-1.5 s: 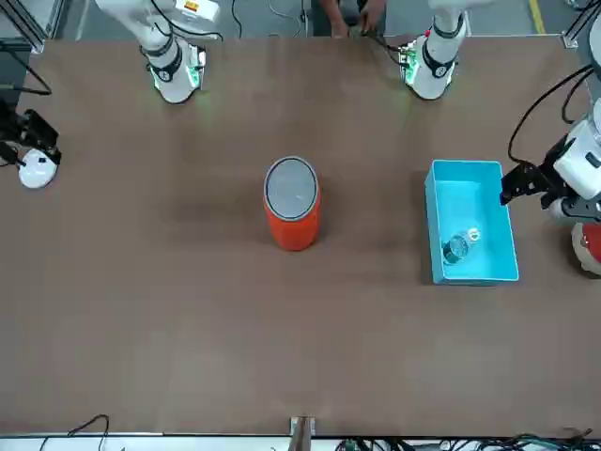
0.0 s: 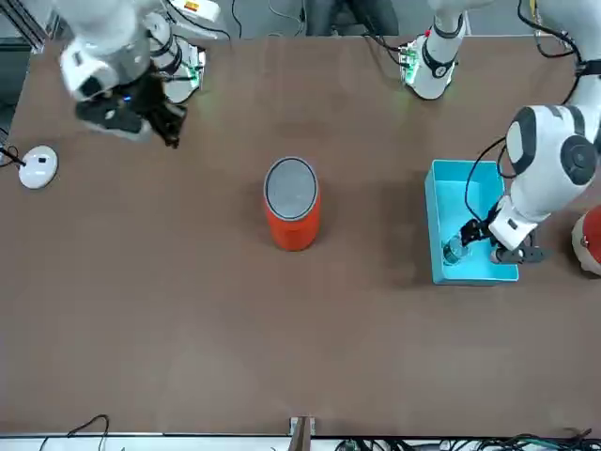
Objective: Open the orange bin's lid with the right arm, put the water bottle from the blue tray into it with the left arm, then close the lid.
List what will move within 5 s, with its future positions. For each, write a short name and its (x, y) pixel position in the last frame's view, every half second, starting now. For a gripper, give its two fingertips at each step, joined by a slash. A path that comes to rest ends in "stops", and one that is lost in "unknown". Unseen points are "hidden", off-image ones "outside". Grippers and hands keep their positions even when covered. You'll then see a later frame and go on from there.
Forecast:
clear water bottle: (460, 245) (459, 245) (458, 245) (479, 226) (469, 216) (464, 214) (440, 208) (381, 192) (322, 173) hidden hidden
left gripper: (170, 146)/(177, 147) (261, 157)/(267, 154) (290, 170)/(297, 168) (297, 187)/(303, 184) (298, 194)/(304, 191) (289, 200)/(296, 197) (248, 205)/(256, 200) (196, 203)/(206, 197) (174, 207)/(183, 200) stops
right gripper: (462, 237)/(466, 245) (457, 233)/(462, 241) (462, 234)/(467, 242) (485, 215)/(491, 222) (475, 204)/(482, 211) (471, 202)/(478, 209) (445, 194)/(453, 200) (384, 175)/(392, 179) (324, 155)/(332, 158) (312, 159)/(321, 163) (313, 168)/(321, 174)

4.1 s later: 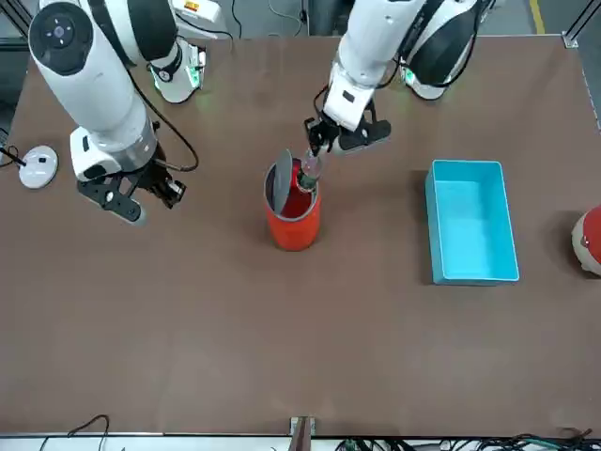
left gripper: (169, 208)/(178, 200) (172, 207)/(181, 199) (175, 205)/(184, 198) (195, 200)/(204, 193) (242, 188)/(250, 183) (289, 176)/(296, 173) (294, 181)/(301, 178) (297, 184)/(303, 182) (297, 185)/(303, 182) (289, 184)/(295, 181) (229, 178)/(237, 173)
right gripper: (312, 151)/(320, 154) (313, 161)/(321, 165) (313, 170)/(321, 176) (339, 182)/(346, 189) (402, 199)/(408, 206) (466, 215)/(470, 223) (478, 198)/(481, 206) (485, 188)/(489, 196) stops

